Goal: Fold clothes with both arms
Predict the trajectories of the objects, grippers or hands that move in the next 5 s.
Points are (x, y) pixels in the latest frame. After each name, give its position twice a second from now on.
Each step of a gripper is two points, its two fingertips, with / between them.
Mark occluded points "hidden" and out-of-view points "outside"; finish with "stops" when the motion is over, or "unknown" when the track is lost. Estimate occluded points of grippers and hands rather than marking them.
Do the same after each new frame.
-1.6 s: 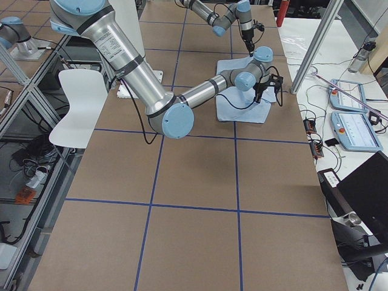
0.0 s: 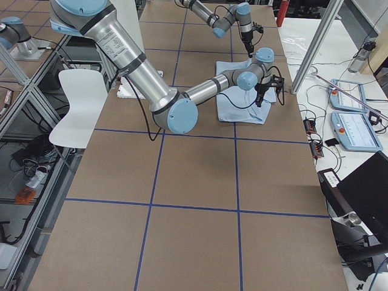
light blue shirt: (244, 92) (244, 92) (244, 92) (244, 92) (243, 92) (241, 94) (227, 99) (205, 106) (189, 111) stops
robot's left gripper: (250, 57)/(250, 58) (246, 51)/(249, 55) (244, 48)/(248, 52) (244, 48)/(247, 52) (244, 48)/(247, 52) (244, 47)/(248, 51) (242, 44)/(246, 48) (240, 45)/(243, 49) (236, 48)/(239, 52) (217, 60)/(221, 64) (197, 73)/(201, 78)
robot's right gripper: (261, 101)/(259, 107) (258, 100)/(254, 112) (236, 107)/(233, 118) (227, 112)/(225, 122) (224, 118)/(223, 121) (217, 117)/(217, 117) (193, 115)/(193, 115) (158, 109)/(158, 109) (143, 103)/(144, 106) (164, 91)/(165, 102) (174, 86)/(175, 100)

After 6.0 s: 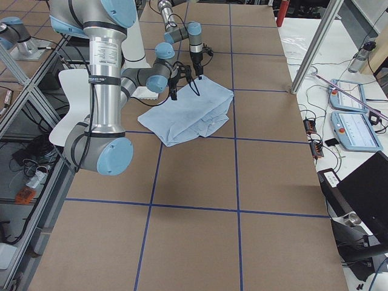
light blue shirt: (189, 111) (189, 111) (193, 108) (200, 104) (218, 96) (220, 95) stops
robot's left gripper: (197, 76)/(200, 80) (198, 77)/(200, 80) (202, 78)/(202, 78) (221, 70)/(221, 70) (248, 71)/(248, 71) (257, 70)/(258, 71) (254, 63)/(258, 66) (240, 50)/(244, 53) (235, 46)/(238, 49) stops
robot's right gripper: (175, 86)/(176, 100) (175, 86)/(176, 100) (176, 86)/(177, 100) (180, 86)/(181, 100) (187, 86)/(187, 99) (191, 85)/(191, 98) (197, 85)/(198, 97) (198, 86)/(200, 95) (194, 89)/(197, 97) (191, 92)/(195, 99) (191, 95)/(195, 103)

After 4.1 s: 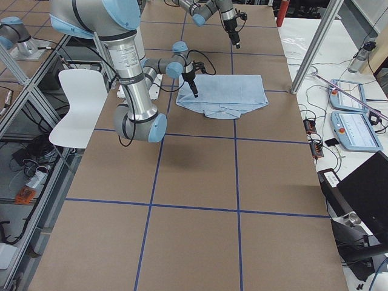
robot's left gripper: (235, 46)/(238, 49) (234, 46)/(238, 49) (234, 46)/(238, 50) (234, 47)/(238, 50) (233, 47)/(237, 50) (229, 50)/(232, 53) (203, 63)/(207, 67) (183, 70)/(186, 76) (180, 74)/(183, 79) (182, 75)/(184, 79) (183, 76)/(183, 77)
robot's right gripper: (193, 89)/(196, 97) (191, 93)/(195, 100) (191, 96)/(196, 103) (194, 104)/(199, 111) (191, 115)/(196, 122) (194, 103)/(198, 112) (190, 93)/(191, 104) (187, 90)/(187, 102) stops

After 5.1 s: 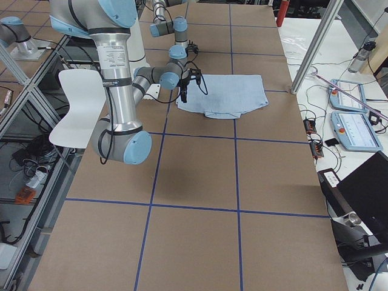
light blue shirt: (222, 95) (222, 95) (222, 95) (222, 95) (222, 94) (218, 93) (209, 91) (201, 88) (200, 88) (205, 89) (209, 90)
robot's left gripper: (184, 76)/(184, 76) (185, 73)/(186, 73) (186, 73)/(186, 73) (187, 73)/(187, 73) (187, 73)/(187, 73) (187, 73)/(187, 73) (183, 66)/(183, 66) (169, 53)/(170, 53) (170, 48)/(170, 48) (192, 50)/(192, 50) (212, 55)/(212, 55)
robot's right gripper: (185, 90)/(185, 102) (182, 92)/(177, 102) (185, 93)/(177, 102) (185, 95)/(177, 104) (182, 100)/(179, 103) (181, 98)/(180, 98) (178, 88)/(178, 88) (167, 74)/(167, 74) (169, 72)/(169, 72) (191, 75)/(191, 75) (209, 78)/(209, 78)

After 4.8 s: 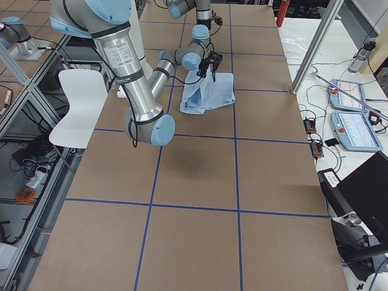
robot's left gripper: (207, 53)/(207, 53) (221, 59)/(221, 59) (227, 64)/(227, 64) (230, 65)/(230, 65) (233, 58)/(237, 62) (230, 51)/(234, 56) (229, 47)/(232, 51) (229, 46)/(232, 50) (229, 36)/(230, 40) (229, 15)/(228, 20) outside/(225, 2)
robot's right gripper: (205, 77)/(205, 77) (219, 82)/(219, 82) (228, 84)/(228, 84) (230, 86)/(229, 87) (233, 80)/(228, 90) (220, 80)/(217, 91) (222, 84)/(222, 93) (236, 85)/(237, 94) (252, 90)/(254, 101) (255, 124)/(260, 137) (241, 163)/(249, 180)

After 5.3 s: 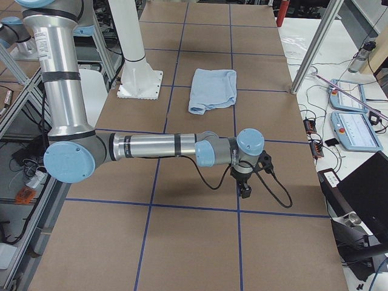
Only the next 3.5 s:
robot's left gripper: outside outside/(221, 1) outside stops
robot's right gripper: (233, 175)/(241, 195) (218, 194)/(222, 216) (211, 190)/(210, 213) (206, 191)/(203, 214) (206, 189)/(203, 212) (209, 178)/(206, 200) stops

